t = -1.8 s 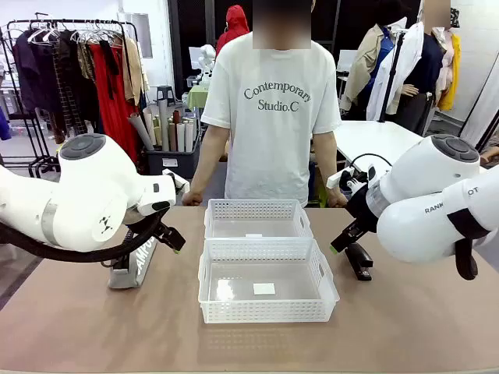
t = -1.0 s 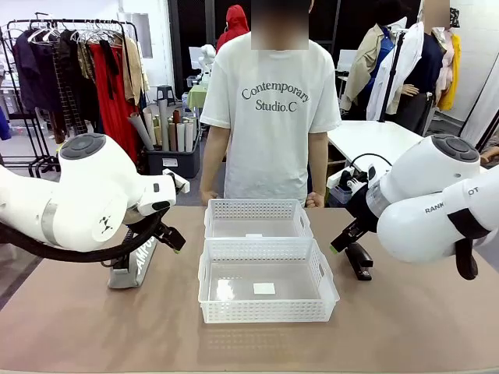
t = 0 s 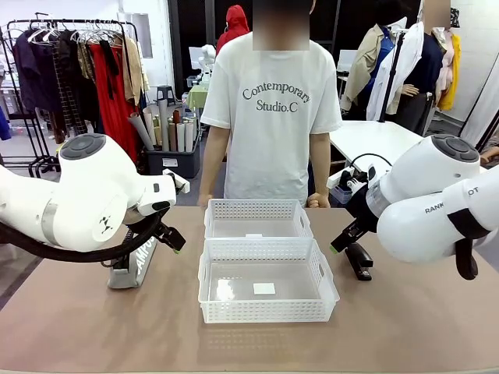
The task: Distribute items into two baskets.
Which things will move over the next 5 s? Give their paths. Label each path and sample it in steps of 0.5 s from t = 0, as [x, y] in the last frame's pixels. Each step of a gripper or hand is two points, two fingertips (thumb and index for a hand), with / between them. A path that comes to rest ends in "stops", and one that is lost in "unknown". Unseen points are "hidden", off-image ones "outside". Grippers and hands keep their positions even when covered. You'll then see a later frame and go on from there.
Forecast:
hand on the left: [213, 204]/[208, 210] [218, 207]/[213, 215] [221, 210]/[218, 218] stops
hand on the right: [309, 203]/[314, 206] [308, 206]/[313, 213] [308, 208]/[312, 217] stops
robot's left gripper: [178, 250]/[152, 235] [178, 250]/[152, 235] [178, 250]/[153, 235] [195, 241]/[168, 230] [203, 211]/[175, 212] [190, 203]/[164, 207] [192, 204]/[167, 209] [198, 205]/[174, 215] [195, 153]/[180, 179] [191, 113]/[186, 148] [184, 99]/[185, 137]
robot's right gripper: [356, 233]/[333, 250] [356, 233]/[333, 250] [356, 233]/[333, 250] [345, 226]/[321, 239] [341, 207]/[319, 205] [344, 205]/[324, 195] [342, 203]/[321, 195] [337, 202]/[318, 190] [327, 168]/[317, 139] [334, 151]/[331, 114] [340, 131]/[340, 91]

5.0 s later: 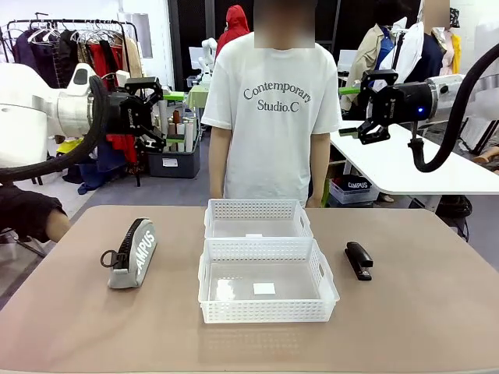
hand on the left: [221, 208]/[218, 217] [223, 206]/[219, 215] [224, 203]/[220, 213] [212, 167]/[203, 172] [184, 170]/[168, 180] [176, 184]/[157, 200] [174, 185]/[155, 202] [173, 186]/[154, 203] [173, 186]/[155, 204] [175, 187]/[157, 206] [176, 187]/[159, 207]
hand on the right: [306, 207]/[310, 217] [307, 207]/[311, 217] [308, 207]/[312, 217] [311, 208]/[314, 217] [315, 209]/[318, 218] [318, 209]/[321, 218] [317, 209]/[320, 218] stops
robot's left gripper: [184, 99]/[185, 137] [186, 92]/[188, 130] [184, 89]/[187, 127] [185, 89]/[187, 128] [185, 89]/[187, 128] [185, 89]/[187, 128] [185, 89]/[187, 128] [187, 93]/[186, 131] [170, 126]/[144, 151] [129, 182]/[93, 185] [135, 184]/[101, 185]
robot's right gripper: [340, 131]/[340, 91] [341, 121]/[344, 79] stops

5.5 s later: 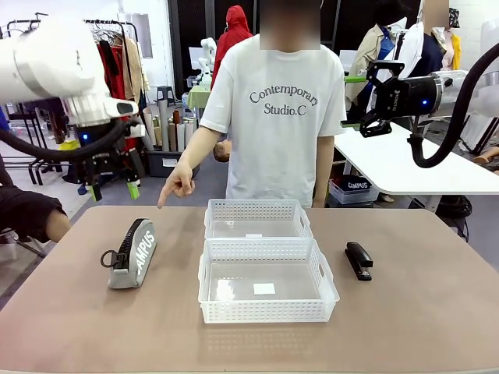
gray CAMPUS pencil case: [133, 254] [133, 254] [133, 254] [133, 254] [131, 254] [128, 242] [125, 209] [122, 166] [120, 137] [119, 120] [119, 121]
hand on the left: [176, 187]/[159, 207] [176, 187]/[159, 208] [177, 187]/[160, 207] [177, 187]/[160, 207] [177, 186]/[162, 205] [207, 175]/[201, 189] [231, 181]/[230, 189] [223, 204]/[219, 213] [225, 203]/[222, 213] [230, 186]/[229, 196] [242, 169]/[241, 180]
robot's left gripper: [134, 197]/[100, 199] [139, 224]/[107, 227] [148, 238]/[115, 241] [142, 246]/[115, 247] [134, 246]/[123, 247] [128, 240]/[124, 241] [127, 201]/[123, 202] [119, 148]/[115, 149] [119, 108]/[114, 109] stops

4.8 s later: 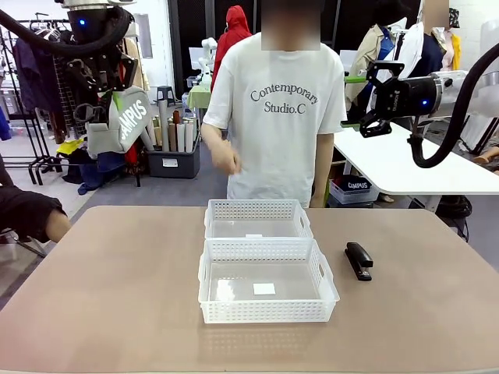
gray CAMPUS pencil case: [119, 121] [119, 121] [119, 121] [120, 122] [130, 128] [150, 133] [179, 137] [206, 141] [224, 145] [232, 153] [250, 167]
hand on the left: [236, 162]/[238, 172] [251, 180]/[246, 192] [246, 195]/[242, 215] [242, 207]/[238, 233] [241, 208]/[236, 236] [238, 210]/[233, 238] [236, 211]/[231, 239] [237, 208]/[230, 233] [247, 190]/[232, 197] [257, 171]/[249, 167] [268, 171]/[279, 159]
hand on the right: [310, 208]/[314, 217] [315, 209]/[318, 218] [316, 208]/[319, 218] [317, 208]/[320, 217] [314, 207]/[318, 217] [312, 208]/[315, 217] [311, 208]/[314, 217] [308, 202]/[312, 211] [295, 172]/[305, 176] [291, 147]/[308, 145] [296, 169]/[315, 158]
robot's left gripper: [119, 110]/[115, 110] [119, 110]/[115, 110] [119, 110]/[115, 110] [119, 110]/[115, 110] [124, 114]/[120, 114] [151, 126]/[148, 125] [177, 126]/[176, 125] [202, 135]/[202, 134] [218, 138]/[217, 137] [227, 147]/[226, 145] [244, 161]/[244, 159]

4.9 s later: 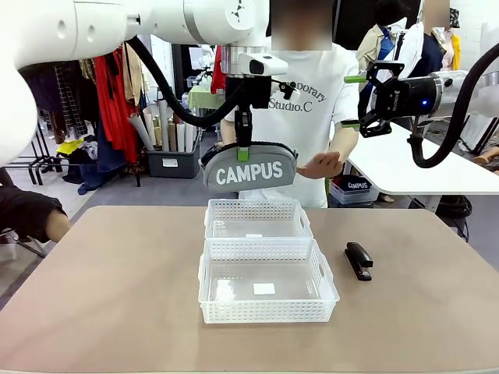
gray CAMPUS pencil case: [249, 167] [250, 167] [250, 168] [250, 168] [250, 168] [250, 168] [251, 170] [256, 181] [272, 207] [264, 226] [255, 246]
hand on the left: [267, 171]/[278, 159] [269, 171]/[281, 159] [262, 170]/[270, 162] [238, 171]/[233, 183] [232, 197]/[228, 209] [231, 199]/[227, 210] [229, 200]/[225, 211] [224, 201]/[220, 211] stops
hand on the right: [296, 169]/[315, 157] [297, 170]/[317, 158] [301, 163]/[317, 159] [310, 166]/[309, 191] [296, 209]/[297, 237] [295, 210]/[295, 238] [296, 209]/[297, 237] [297, 208]/[299, 236] [298, 206]/[299, 234] [297, 204]/[298, 232] [296, 202]/[297, 230]
robot's left gripper: [243, 160]/[243, 159] [244, 161]/[244, 159] [244, 161]/[244, 160] [244, 161]/[244, 160] [244, 161]/[244, 160] [244, 161]/[244, 160] [244, 161]/[244, 160] [250, 175]/[250, 173] [266, 199]/[266, 197] [267, 224]/[267, 222] [250, 240]/[250, 238]

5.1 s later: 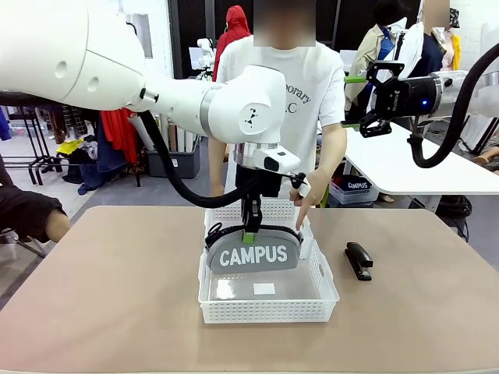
gray CAMPUS pencil case: [253, 249] [255, 251] [257, 261] [260, 271] [261, 276] stops
hand on the left: [222, 200]/[218, 210] [223, 202]/[219, 212] [223, 202]/[219, 212] [222, 203]/[218, 213] [223, 203]/[219, 213] [225, 205]/[221, 214] [227, 205]/[223, 214] [229, 205]/[225, 214] stops
hand on the right: [296, 202]/[297, 230] [296, 202]/[296, 230] [296, 202]/[296, 228] [298, 198]/[300, 218] [327, 180]/[325, 189] [311, 206]/[314, 215] stops
robot's left gripper: [249, 242]/[248, 239] [250, 244]/[250, 241] [253, 254]/[253, 252] [255, 263]/[255, 261] [258, 267]/[257, 260] [261, 263]/[259, 246] [263, 260]/[261, 241] [263, 259]/[262, 240] [268, 259]/[266, 240] [285, 217]/[277, 205] [277, 189]/[263, 186]

